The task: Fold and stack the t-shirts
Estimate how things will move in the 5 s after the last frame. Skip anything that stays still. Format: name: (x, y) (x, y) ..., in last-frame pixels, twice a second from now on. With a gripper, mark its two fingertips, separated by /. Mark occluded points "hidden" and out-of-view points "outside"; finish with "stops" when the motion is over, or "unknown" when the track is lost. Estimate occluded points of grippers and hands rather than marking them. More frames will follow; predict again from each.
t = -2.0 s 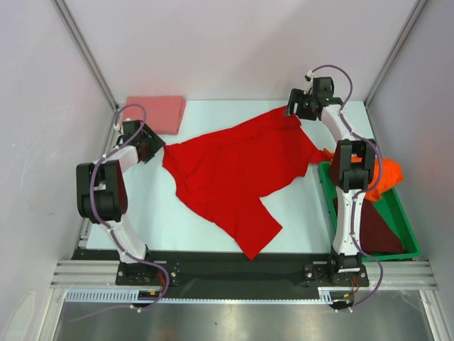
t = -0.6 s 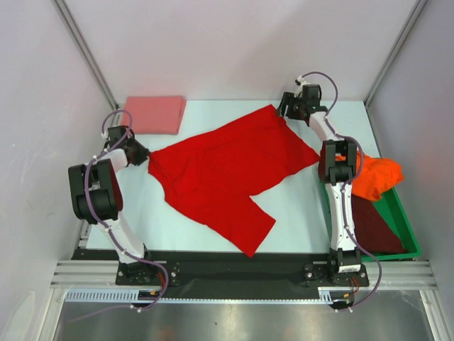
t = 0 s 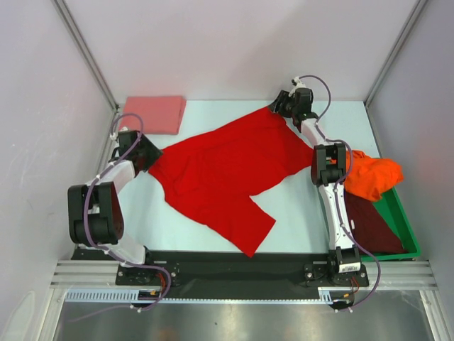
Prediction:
robot's left gripper: (154, 162)/(162, 153) (154, 162)/(162, 154) (159, 165)/(168, 157) (184, 176)/(195, 172) (197, 165)/(204, 165) (198, 169)/(202, 169) (193, 164)/(193, 164) (168, 150)/(175, 150) (181, 161)/(186, 161) (182, 168)/(192, 170) (187, 173)/(187, 173)
robot's right gripper: (269, 107)/(277, 109) (270, 105)/(273, 106) (271, 105)/(272, 106) (279, 92)/(288, 98) (272, 103)/(285, 108) (268, 146)/(281, 149) (261, 150)/(275, 151) (261, 153)/(275, 154) (261, 160)/(275, 162) (259, 165)/(273, 166) (245, 169)/(256, 169)

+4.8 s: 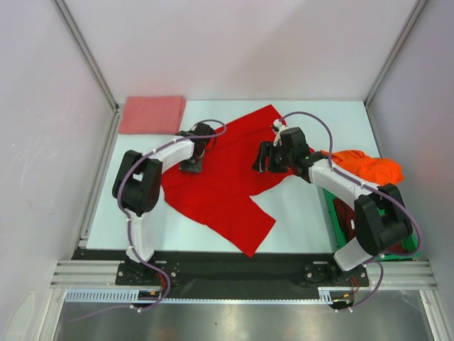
robot's left gripper: (184, 172)/(190, 173) (184, 171)/(184, 171) (185, 167)/(185, 167) (184, 170)/(184, 170) (185, 170)/(185, 170) (181, 170)/(184, 170) (169, 171)/(179, 169) (166, 170)/(179, 168) (175, 172)/(175, 172) (170, 167)/(170, 167) (168, 164)/(168, 164)
robot's right gripper: (253, 168)/(266, 168) (218, 171)/(221, 171) (189, 164)/(190, 165) (190, 171)/(191, 172) (186, 171)/(189, 174) (183, 174)/(185, 176) (177, 170)/(179, 171) (179, 173)/(181, 175) (179, 173)/(181, 175) (176, 168)/(179, 170) (175, 171)/(178, 173)

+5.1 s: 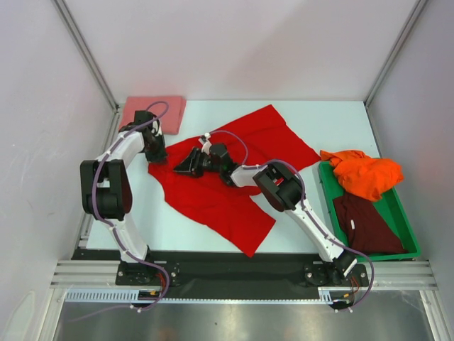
robot's right gripper: (174, 170)/(178, 173) (171, 169)/(175, 172) (173, 170)/(174, 171) (177, 174)/(177, 174) (180, 174)/(181, 175) (175, 169)/(178, 171) (173, 165)/(178, 167) (176, 159)/(182, 163) (178, 157)/(182, 160) (171, 163)/(174, 165) (178, 169)/(178, 169)

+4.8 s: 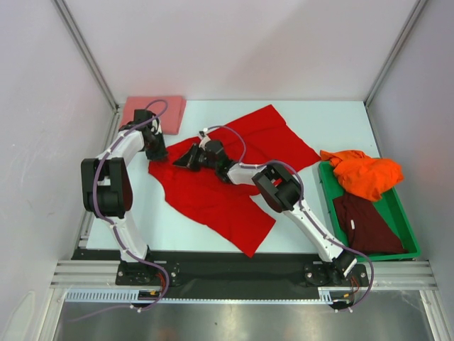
robot's left gripper: (166, 161)/(167, 161) (166, 163)/(177, 161) (168, 163)/(179, 161) (171, 166)/(182, 163) (173, 176)/(184, 173) (173, 197)/(187, 190) (178, 190)/(187, 183) (181, 188)/(187, 183) (186, 183)/(186, 183) (174, 188)/(184, 180) (176, 196)/(185, 187)
robot's right gripper: (174, 164)/(174, 164) (184, 172)/(184, 172) (200, 182)/(200, 182) (206, 175)/(207, 175) (211, 172)/(216, 172) (223, 179)/(230, 179) (239, 170)/(245, 170) (246, 168)/(252, 169) (246, 172)/(252, 172) (238, 177)/(244, 178) (217, 177)/(225, 178)

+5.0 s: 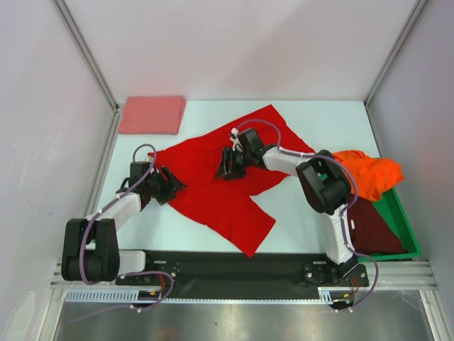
robot's left gripper: (176, 195)/(186, 187) (182, 192)/(188, 186) (187, 186)/(187, 186) (183, 191)/(183, 191) (182, 196)/(182, 196) (182, 197)/(182, 197) (182, 196)/(182, 196) (182, 196)/(182, 196) (182, 196)/(182, 196) (181, 196)/(182, 195) (166, 177)/(176, 168)
robot's right gripper: (216, 177)/(224, 179) (214, 177)/(222, 179) (213, 176)/(221, 178) (213, 177)/(220, 179) (211, 179)/(216, 181) (214, 181)/(214, 181) (216, 176)/(216, 176) (212, 181)/(215, 181) (211, 180)/(211, 180) (211, 178)/(211, 178) (216, 182)/(221, 183)

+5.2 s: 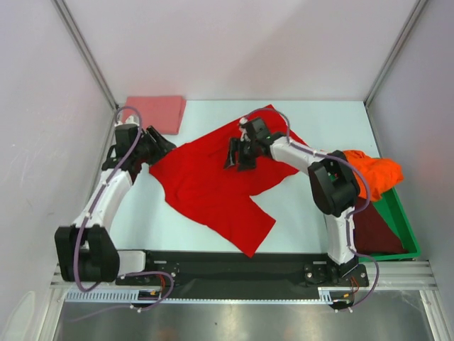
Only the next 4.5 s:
red t-shirt: (231, 171) (231, 171) (230, 171) (230, 171) (230, 171) (228, 172) (220, 174) (212, 176) stops
robot's left gripper: (165, 154)/(174, 146) (171, 164)/(173, 162) (164, 163)/(165, 161) (162, 154)/(168, 149) (176, 190)/(182, 187) (172, 196)/(177, 191) (149, 200)/(153, 194) (142, 189)/(152, 180) (203, 240)/(211, 242) (227, 249)/(235, 254)
robot's right gripper: (225, 168)/(237, 170) (253, 116)/(262, 117) (278, 123)/(289, 125) (294, 141)/(309, 143) (281, 155)/(296, 156) (284, 158)/(300, 159) (285, 162)/(300, 163) (292, 168)/(305, 169) (295, 167)/(307, 169) (295, 165)/(307, 167)

